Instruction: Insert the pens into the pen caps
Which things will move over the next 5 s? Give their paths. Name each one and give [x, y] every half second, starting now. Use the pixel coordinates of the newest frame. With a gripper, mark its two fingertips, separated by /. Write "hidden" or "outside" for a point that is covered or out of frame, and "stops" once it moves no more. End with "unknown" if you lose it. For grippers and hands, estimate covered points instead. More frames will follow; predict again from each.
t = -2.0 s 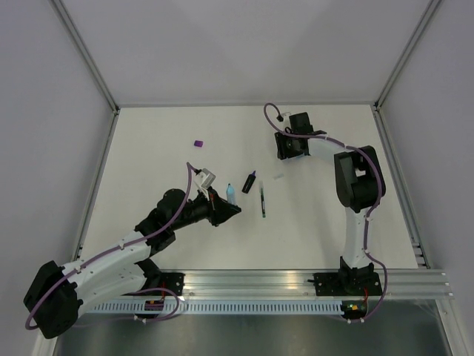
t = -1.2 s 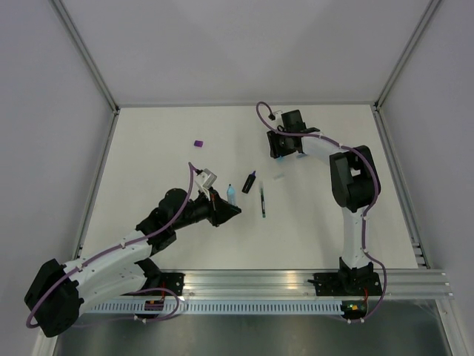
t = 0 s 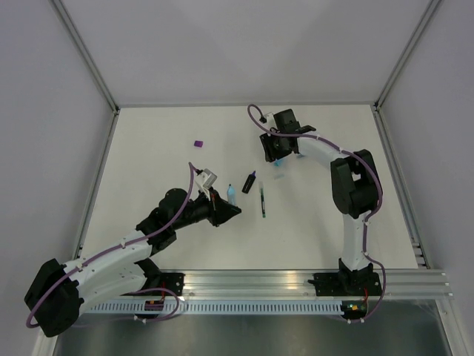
light blue cap: [278, 161] [278, 161] [278, 161] [278, 161] [278, 161] [279, 161] [279, 162] [278, 161] [280, 162] [277, 158] [265, 152]
robot's right gripper: [267, 160]/[276, 156] [281, 141]/[288, 142] [282, 153]/[290, 157] [276, 157]/[284, 160] [280, 160]/[287, 162] [278, 161]/[285, 163] [280, 160]/[286, 162] [279, 159]/[283, 160] [280, 160]/[285, 160] [277, 157]/[280, 157] [265, 149]/[269, 149]

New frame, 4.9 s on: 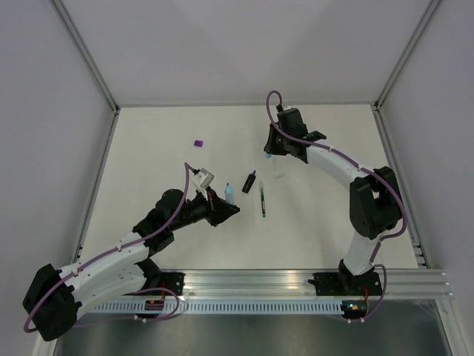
light blue highlighter: [230, 195] [232, 206] [228, 213] [228, 215] [228, 215] [229, 216] [230, 218] [230, 217] [230, 218] [231, 220] [232, 224]
light blue cap: [268, 153] [245, 150] [231, 172] [224, 189] [225, 199] [227, 204] [228, 207] [227, 205] [228, 206] [229, 210] [232, 215]
robot's left gripper: [237, 207]/[239, 208] [243, 216]/[244, 218] [240, 223]/[240, 225] [241, 224]/[240, 226] [240, 226]/[240, 228] [241, 227]/[241, 229] [242, 229]/[241, 231] [241, 228]/[241, 230] [241, 228]/[241, 230] [242, 231]/[241, 233] [241, 236]/[241, 238]
robot's right gripper: [266, 149]/[270, 150] [243, 141]/[244, 141] [229, 169]/[230, 167] [220, 187]/[220, 184] [226, 198]/[226, 195] [224, 202]/[225, 198] [227, 207]/[229, 201] [224, 205]/[230, 188] [212, 196]/[217, 184] [218, 197]/[218, 197] [221, 202]/[221, 202]

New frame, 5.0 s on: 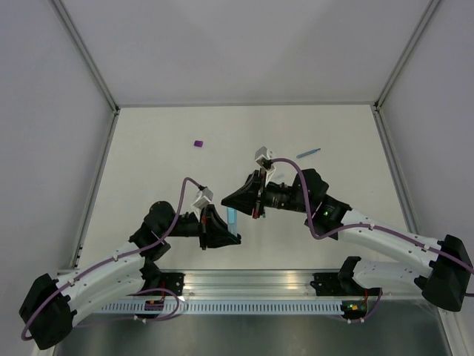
light blue highlighter: [232, 225] [234, 231] [233, 196] [235, 193] [233, 189] [236, 200] [239, 206] stops
light blue cap: [232, 215] [235, 221] [231, 187] [233, 183] [232, 181] [234, 192] [235, 196] stops
robot's left gripper: [241, 236]/[241, 238] [240, 242]/[240, 244] [245, 207]/[245, 209] [246, 204]/[246, 206] [238, 205]/[239, 205] [239, 216]/[241, 215] [235, 214]/[242, 212] [219, 188]/[236, 187] [202, 191]/[221, 191] [189, 185]/[209, 184] [188, 185]/[208, 183]
robot's right gripper: [222, 203]/[222, 203] [227, 210]/[227, 210] [233, 253]/[233, 253] [245, 225]/[246, 223] [268, 189]/[280, 185] [267, 192]/[280, 188] [265, 194]/[279, 190] [266, 193]/[280, 191] [257, 162]/[272, 165] [239, 171]/[250, 174] [242, 176]/[254, 181]

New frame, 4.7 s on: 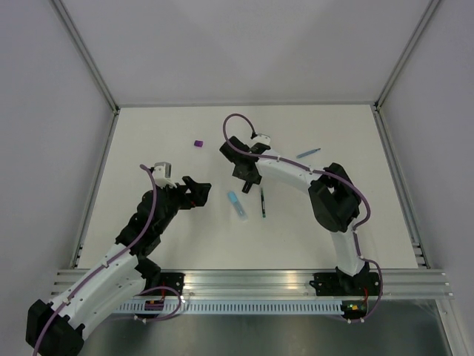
black highlighter with purple tip: [249, 182] [249, 182] [248, 182] [247, 180] [246, 183] [244, 183] [225, 194] [215, 194] [213, 193] [216, 200] [214, 204]
robot's left gripper: [189, 185]/[209, 184] [187, 185]/[207, 183] [185, 186]/[206, 183] [184, 184]/[204, 182] [190, 188]/[207, 184] [201, 191]/[215, 188] [203, 190]/[216, 188] [207, 190]/[217, 188] [215, 188]/[217, 188] [219, 194]/[220, 195] [218, 197]/[218, 199]
robot's right gripper: [243, 174]/[255, 179] [243, 179]/[254, 184] [243, 182]/[252, 185] [246, 182]/[252, 183] [243, 184]/[249, 184] [245, 181]/[251, 180] [220, 202]/[226, 199] [214, 199]/[220, 197] [211, 200]/[217, 198] [214, 213]/[222, 207] [211, 217]/[213, 213]

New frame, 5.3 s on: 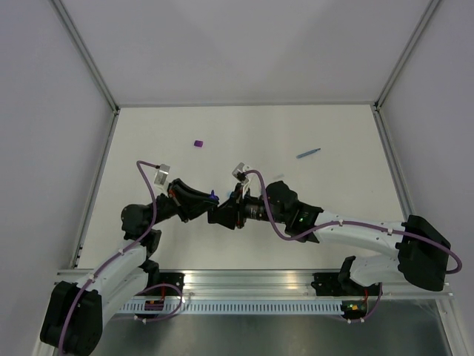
black highlighter with purple tip: [213, 205] [212, 206] [212, 205] [251, 174] [269, 174] [273, 174] [276, 176] [272, 179] stops
purple cap: [199, 143] [199, 143] [199, 143] [199, 143] [199, 143] [199, 143] [199, 143] [199, 143] [199, 146] [206, 159] [212, 173]
robot's left gripper: [218, 198]/[218, 199] [218, 199]/[218, 201] [216, 199]/[216, 201] [209, 183]/[216, 191] [189, 164]/[204, 150] [187, 135]/[197, 122] [196, 126]/[207, 116] [195, 134]/[203, 126] [204, 137]/[210, 128] [209, 153]/[215, 146] [221, 168]/[227, 162]
robot's right gripper: [208, 218]/[211, 213] [206, 216]/[208, 212] [206, 216]/[206, 216] [242, 183]/[243, 183] [266, 182]/[266, 182] [271, 181]/[272, 181] [270, 183]/[271, 183] [265, 187]/[266, 186] stops

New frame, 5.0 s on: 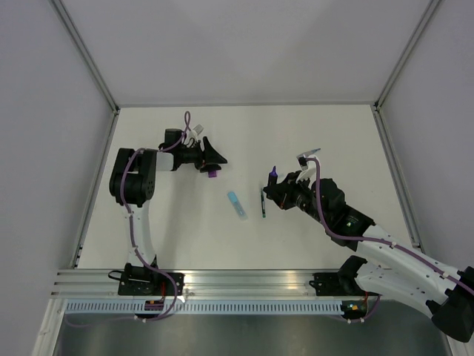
black highlighter with purple tip: [272, 179] [272, 180] [272, 181] [272, 182] [273, 182] [273, 182] [273, 182] [270, 183] [256, 191] [249, 195] [250, 194]
purple cap: [213, 174] [213, 177] [213, 177] [213, 177] [213, 177] [213, 177] [213, 177] [215, 174] [225, 154] [241, 158] [245, 166]
robot's left gripper: [221, 168]/[227, 162] [227, 162]/[235, 158] [199, 151]/[212, 137] [207, 179]/[213, 163] [212, 185]/[215, 170] [214, 185]/[216, 173] [214, 183]/[215, 176] [211, 181]/[213, 176] [226, 153]/[231, 150] [240, 161]/[245, 160] [245, 168]/[249, 167]
robot's right gripper: [266, 188]/[267, 187] [266, 188]/[267, 188] [266, 189]/[267, 189] [267, 190]/[268, 189] [267, 190]/[268, 190] [267, 190]/[268, 190] [267, 190]/[268, 190] [267, 191]/[267, 191] [251, 200]/[252, 200] [245, 203]/[245, 203] [245, 203]/[246, 202]

